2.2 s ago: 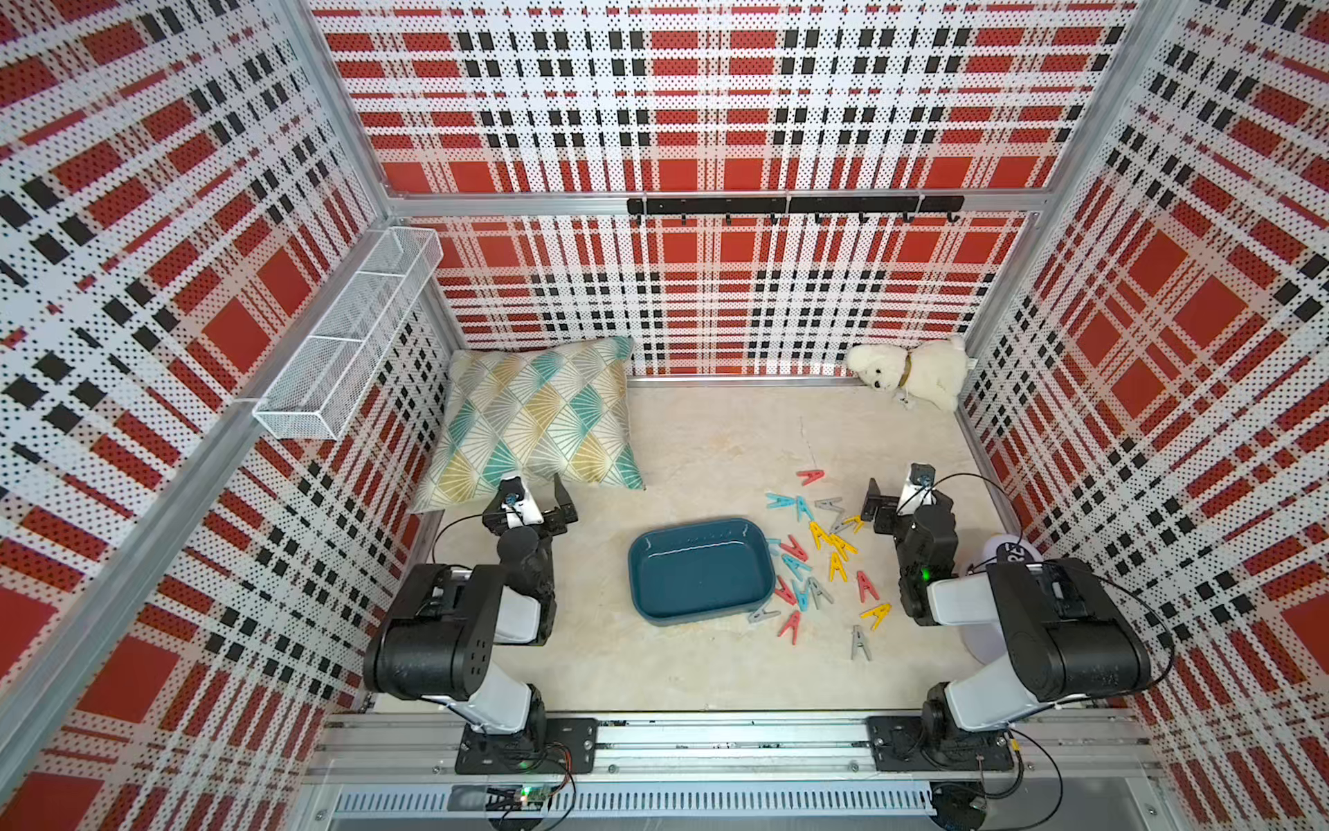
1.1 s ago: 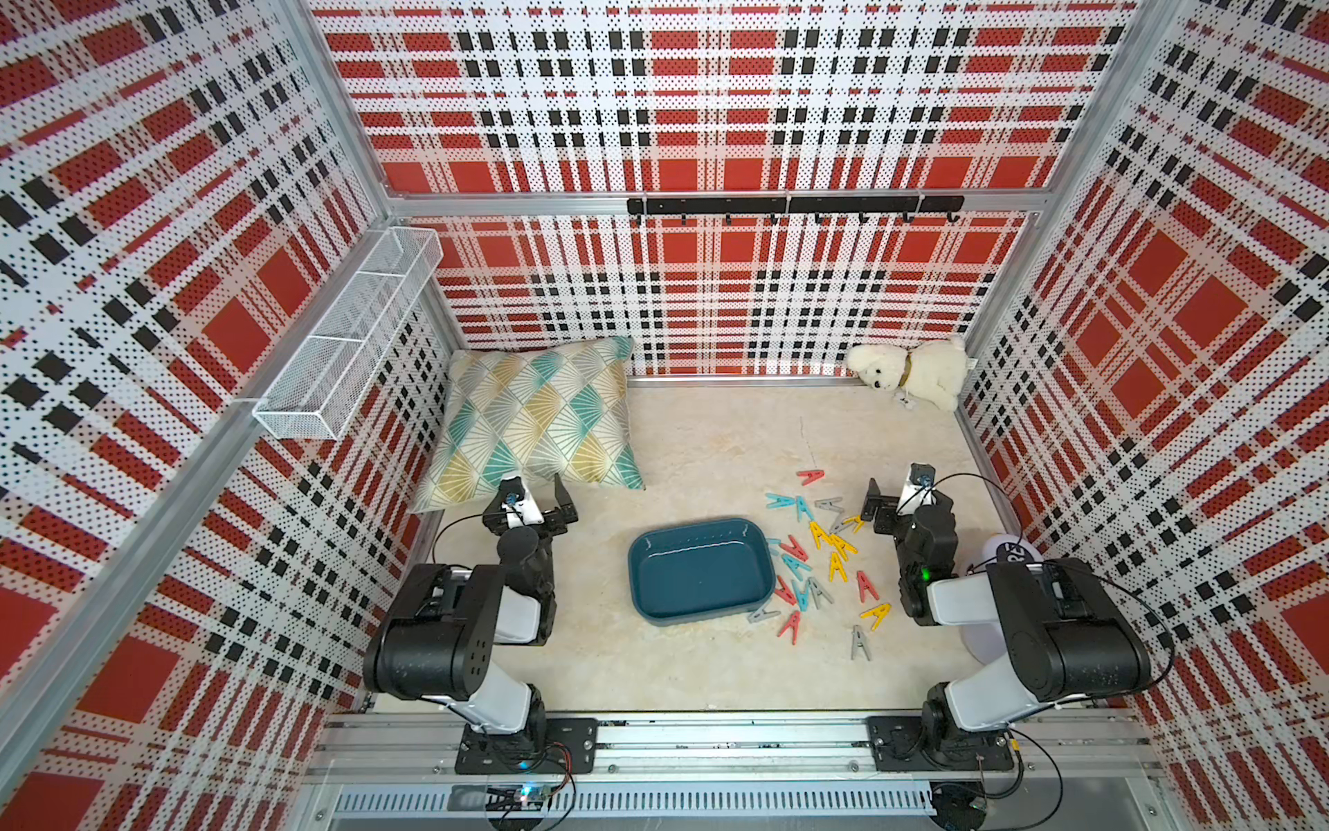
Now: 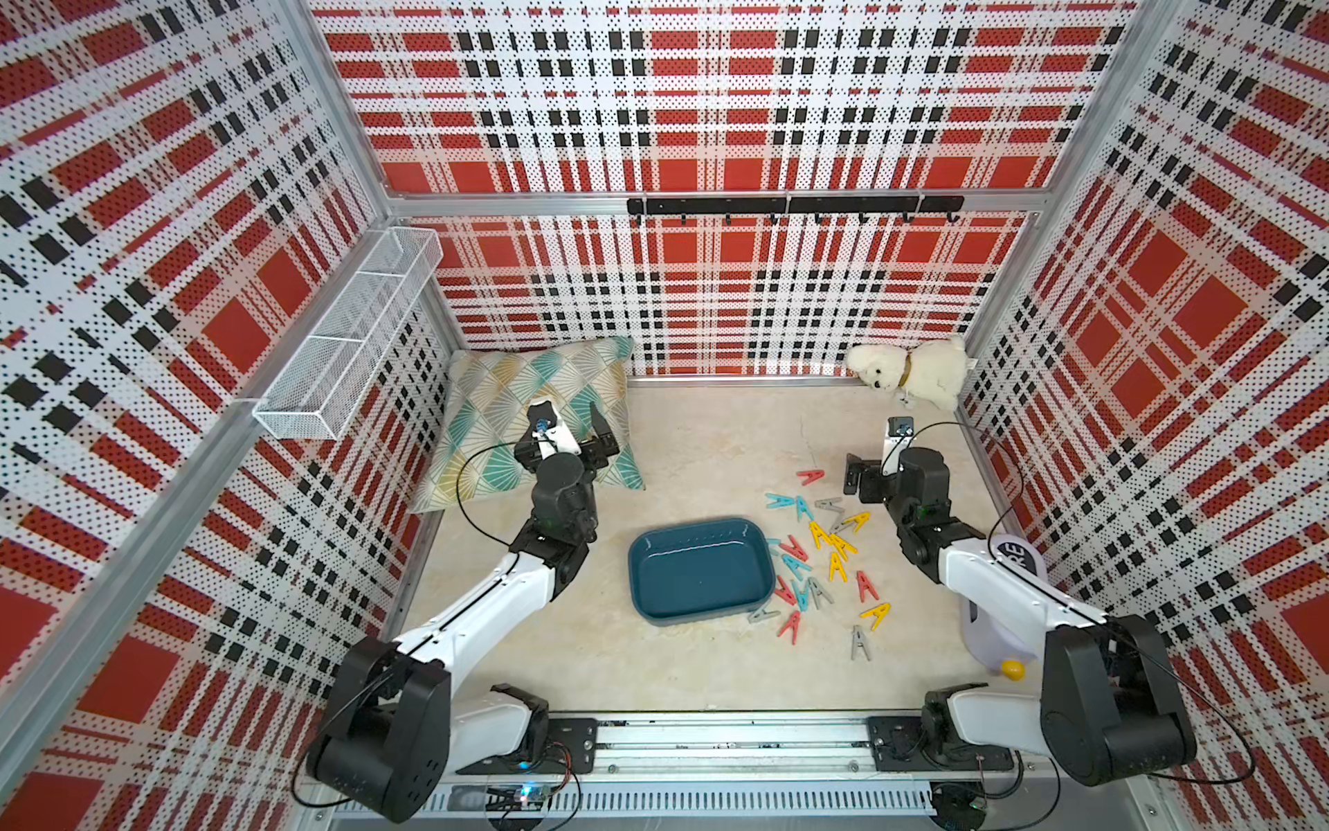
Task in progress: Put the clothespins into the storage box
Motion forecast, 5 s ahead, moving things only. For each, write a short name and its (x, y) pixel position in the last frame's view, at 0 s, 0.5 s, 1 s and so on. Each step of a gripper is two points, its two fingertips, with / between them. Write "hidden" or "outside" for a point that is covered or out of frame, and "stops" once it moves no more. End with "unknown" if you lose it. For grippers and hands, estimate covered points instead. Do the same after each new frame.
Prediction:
red clothespin: (810, 476) (810, 476) hidden hidden hidden hidden hidden hidden (770, 457) (742, 502) hidden
robot's left gripper: (535, 423)/(591, 406) (560, 447)/(614, 427) (577, 473)/(630, 457) (575, 478)/(629, 461) (575, 478)/(629, 461) (575, 478)/(629, 461) (578, 477)/(631, 461) (578, 477)/(632, 461) (565, 477)/(617, 457) (554, 481)/(604, 457) (551, 481)/(602, 456)
robot's right gripper: (850, 457)/(901, 457) (797, 448)/(843, 452) (793, 464)/(816, 467) (799, 474)/(813, 478) (801, 483)/(813, 486) (802, 483)/(814, 486) (809, 481)/(818, 484) (816, 481)/(819, 481) (805, 469)/(807, 469) (746, 530)/(748, 530) (734, 565)/(736, 564)

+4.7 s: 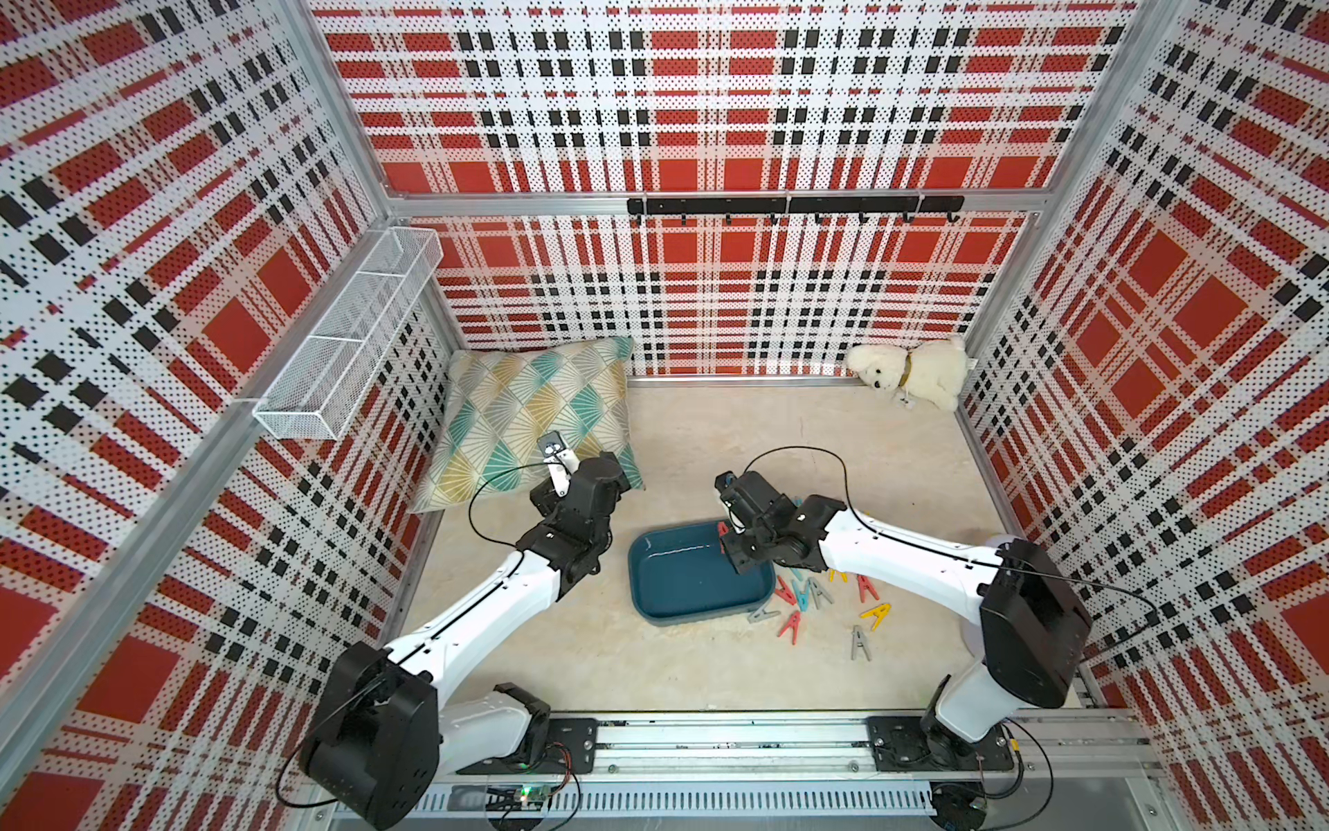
dark teal storage box: (702, 569) (702, 569) (702, 567) (702, 567) (702, 565) (695, 567) (687, 567) (692, 558) (701, 547) (702, 536) (700, 534)
red clothespin: (723, 532) hidden hidden (725, 552) (727, 551) (717, 546) (701, 544) (697, 537) (696, 529) (692, 521) (686, 518)
robot's left gripper: (552, 480)/(602, 456) (553, 480)/(603, 455) (552, 479)/(603, 454) (552, 479)/(603, 455) (584, 471)/(638, 457) (625, 475)/(678, 479) (644, 500)/(688, 511) (660, 521)/(683, 529) (671, 525)/(676, 526) (667, 517)/(671, 517) (655, 509)/(669, 508)
robot's right gripper: (734, 546)/(736, 546) (736, 561)/(738, 561) (731, 559)/(742, 554) (737, 522)/(759, 515) (758, 541)/(778, 535) (751, 537)/(756, 535) (722, 513)/(728, 506) (744, 493)/(757, 482) (765, 515)/(781, 507) (779, 510)/(796, 506) (771, 506)/(783, 510)

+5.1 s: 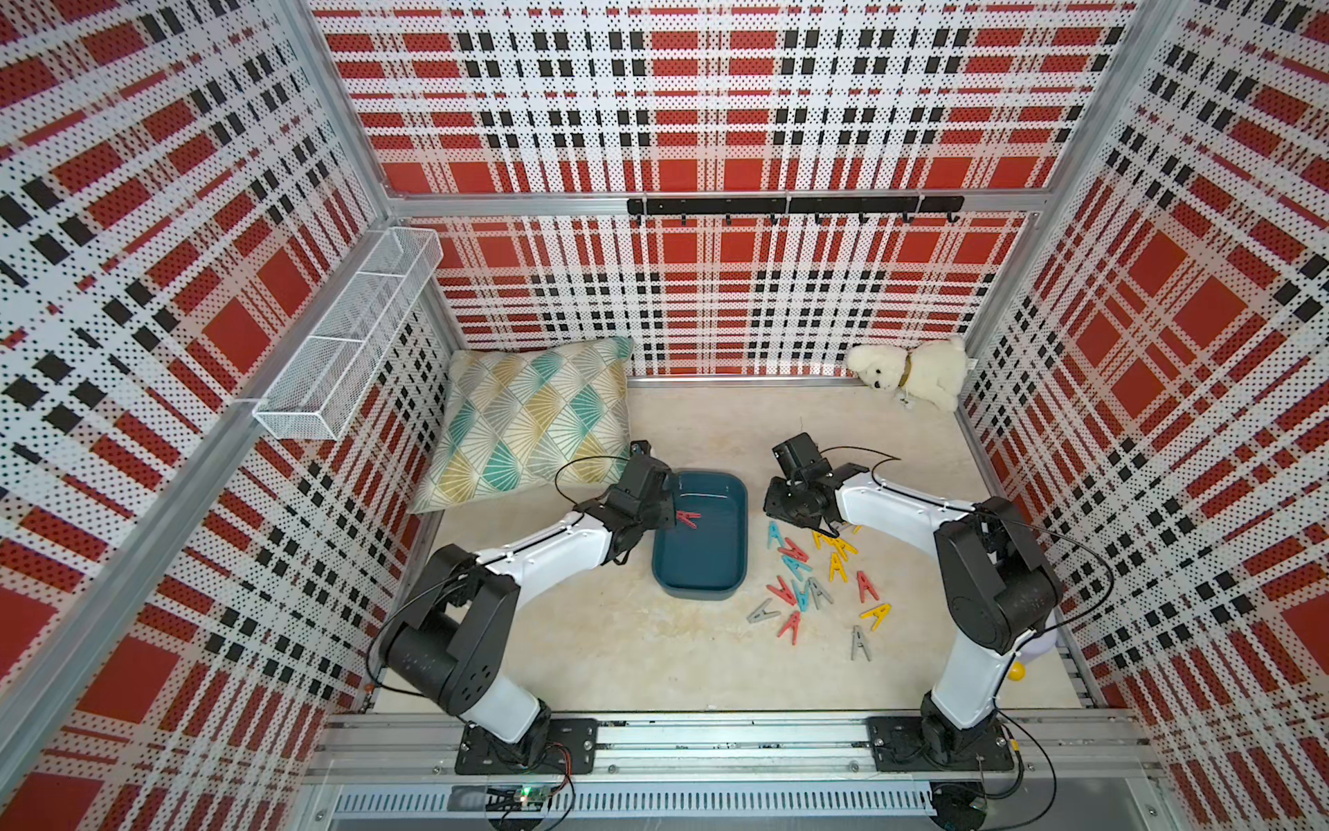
robot's left gripper: (653, 502)/(667, 501) (636, 490)/(650, 488) (634, 489)/(646, 488) (634, 489)/(646, 487) (634, 488)/(646, 487) (634, 488)/(645, 487) (628, 487)/(639, 485) (629, 484)/(641, 482) (621, 478)/(633, 475) stops
robot's right gripper: (771, 506)/(783, 510) (763, 504)/(775, 510) (768, 503)/(779, 510) (775, 503)/(783, 508) (780, 505)/(785, 507) (790, 506)/(792, 507) (758, 478)/(760, 477) (714, 506)/(716, 506) (713, 511)/(714, 511) (717, 515)/(719, 514) (717, 518)/(724, 515)

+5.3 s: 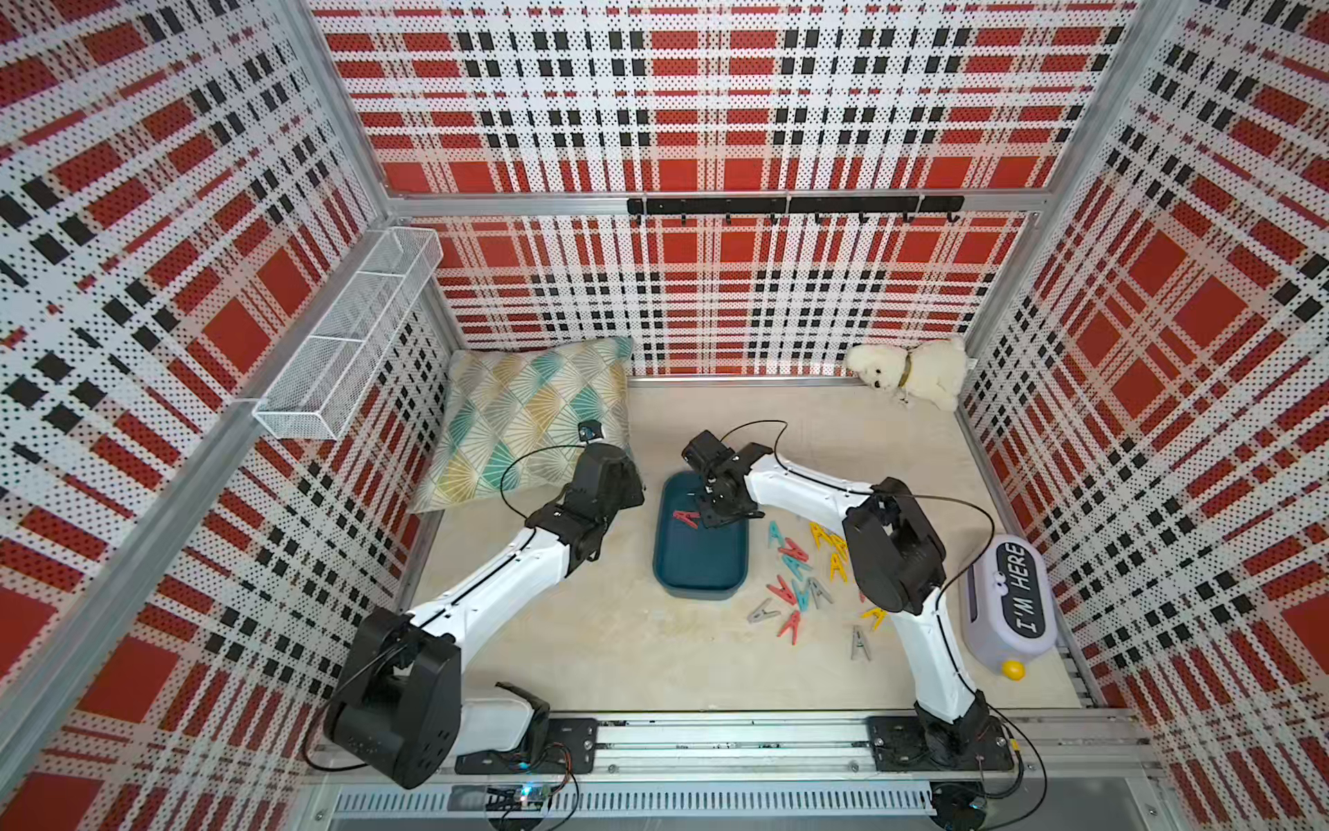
robot's right gripper: (715, 516)/(726, 512) (789, 487)/(803, 486) (807, 519)/(820, 517) (803, 514)/(813, 513) (804, 504)/(806, 504) (724, 512)/(726, 511) (689, 538)/(690, 537) (684, 540)/(686, 539) (679, 540)/(687, 535) (691, 509)/(704, 504) (781, 534)/(795, 531)

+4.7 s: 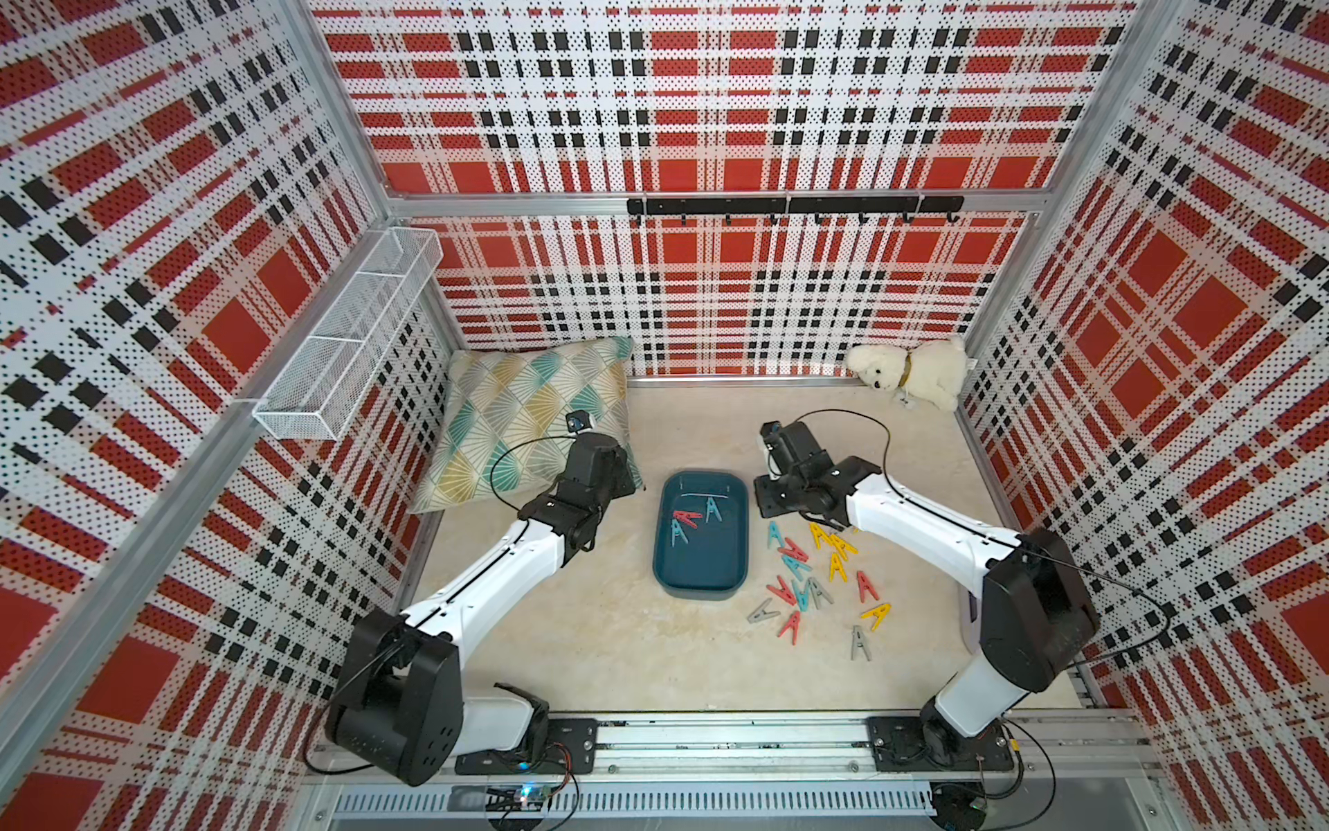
robot's right gripper: (754, 497)/(768, 494) (778, 538)/(790, 536) (776, 535)/(786, 532) (771, 527)/(778, 525) (764, 520)/(771, 518) (767, 528)/(775, 526) (767, 531)/(773, 529) (772, 518)/(774, 517) (711, 491)/(713, 490) (709, 529)/(711, 528) (705, 534)/(707, 533)

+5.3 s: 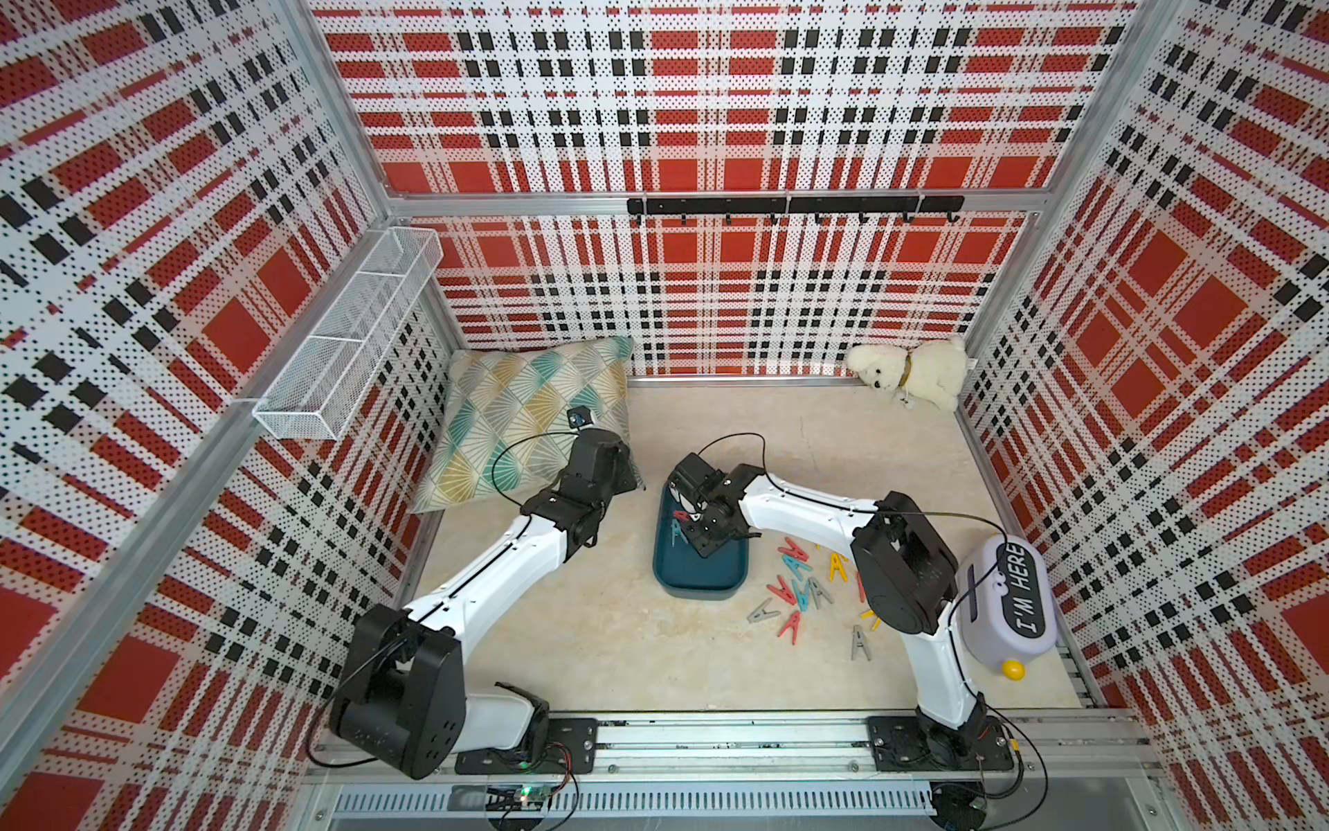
robot's left gripper: (605, 460)/(618, 456) (603, 460)/(617, 456) (603, 460)/(617, 456) (605, 460)/(618, 456) (634, 459)/(648, 457) stops
robot's right gripper: (704, 540)/(706, 539) (702, 546)/(704, 544) (693, 542)/(702, 536) (742, 507)/(753, 502) (807, 534)/(819, 531) (822, 534)/(832, 532) (823, 539)/(831, 537) (820, 537)/(827, 536) (811, 533)/(819, 531) stops

